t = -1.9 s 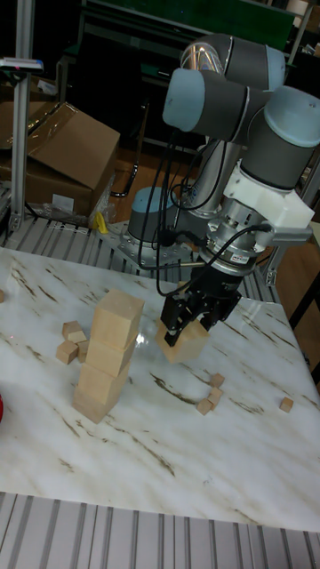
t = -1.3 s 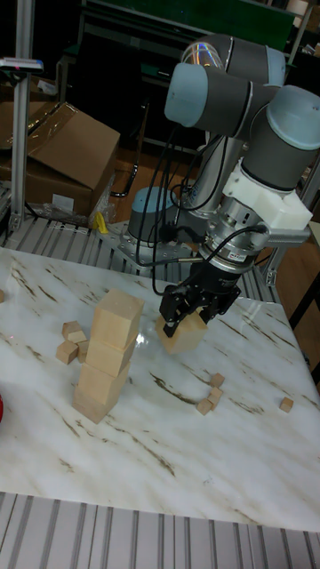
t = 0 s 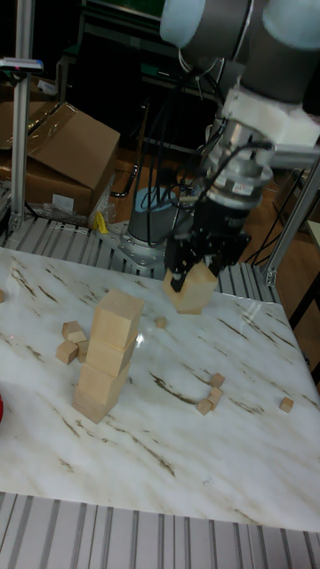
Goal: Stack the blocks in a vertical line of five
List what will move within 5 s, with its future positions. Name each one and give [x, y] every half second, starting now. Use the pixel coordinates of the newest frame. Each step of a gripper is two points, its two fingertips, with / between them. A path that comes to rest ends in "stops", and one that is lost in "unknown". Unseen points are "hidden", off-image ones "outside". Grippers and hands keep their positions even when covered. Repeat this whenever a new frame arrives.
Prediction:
large wooden cube: [190, 286] [168, 259] [141, 253] [135, 255] [142, 257] [143, 262] [142, 265] [138, 265] [136, 266] [134, 266] [131, 267]
black two-finger gripper: [175, 290]/[207, 278] [155, 262]/[187, 251] [128, 257]/[160, 246] [121, 258]/[154, 247] [126, 261]/[161, 249] [126, 265]/[162, 255] [125, 268]/[162, 257] [122, 270]/[158, 256] [121, 272]/[154, 256] [120, 273]/[150, 256] [119, 275]/[146, 256]

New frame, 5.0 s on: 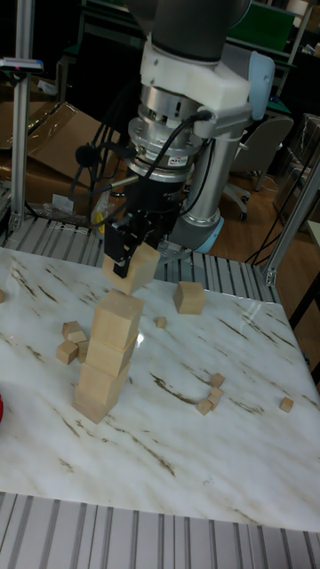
large wooden cube: [131, 267] [129, 273] [126, 278] [123, 284] [126, 285] [128, 286] [130, 288] [127, 288] [126, 289] [127, 289] [129, 289]
black two-finger gripper: [119, 275]/[146, 256] [118, 281]/[143, 261] [117, 288]/[140, 265] [115, 294]/[137, 270] [118, 295]/[139, 271] [120, 297]/[142, 272] [122, 298]/[144, 274] [119, 298]/[141, 274] [117, 299]/[139, 274] [119, 299]/[141, 275] [120, 300]/[142, 275]

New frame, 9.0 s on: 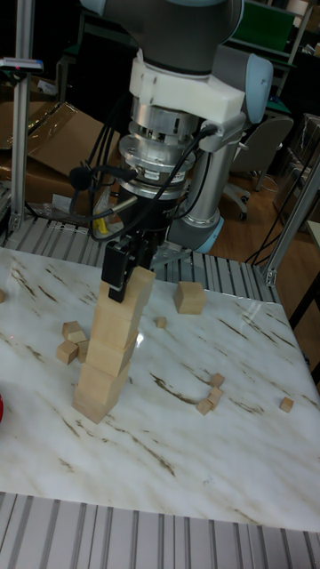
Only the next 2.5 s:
black two-finger gripper: [115, 300]/[138, 272] [112, 295]/[137, 265] [110, 289]/[137, 258] [102, 282]/[132, 253] [91, 275]/[125, 249] [85, 270]/[120, 247]

